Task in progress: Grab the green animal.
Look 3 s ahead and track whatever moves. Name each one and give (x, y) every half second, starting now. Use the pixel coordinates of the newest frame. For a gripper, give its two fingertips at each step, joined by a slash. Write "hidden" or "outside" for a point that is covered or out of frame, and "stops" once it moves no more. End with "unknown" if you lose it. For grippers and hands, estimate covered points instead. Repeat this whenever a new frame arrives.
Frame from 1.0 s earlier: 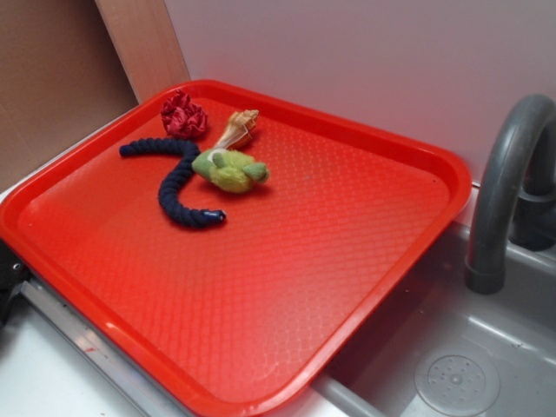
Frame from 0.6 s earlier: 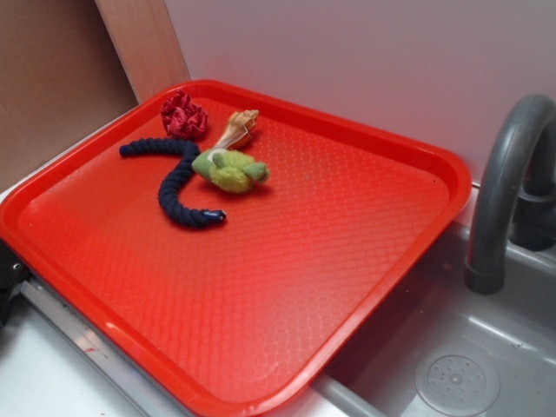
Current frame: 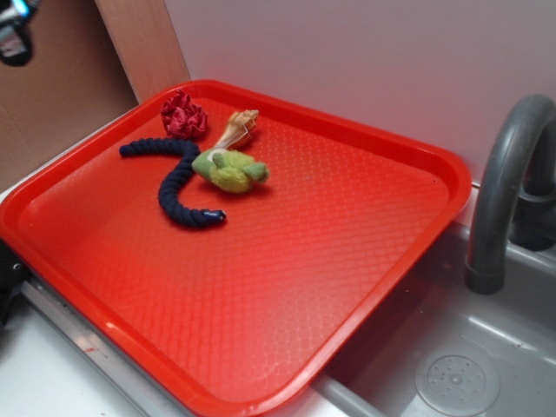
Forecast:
green plush bird: (229, 170) (229, 170) (229, 170) (231, 169) (237, 164) (177, 121) (63, 56)
robot's right gripper: (29, 34)/(36, 62) (150, 60)/(125, 96) (213, 123)/(165, 155) (246, 162)/(203, 195) (248, 179)/(219, 210) (199, 157)/(184, 188) (61, 95)/(65, 115)

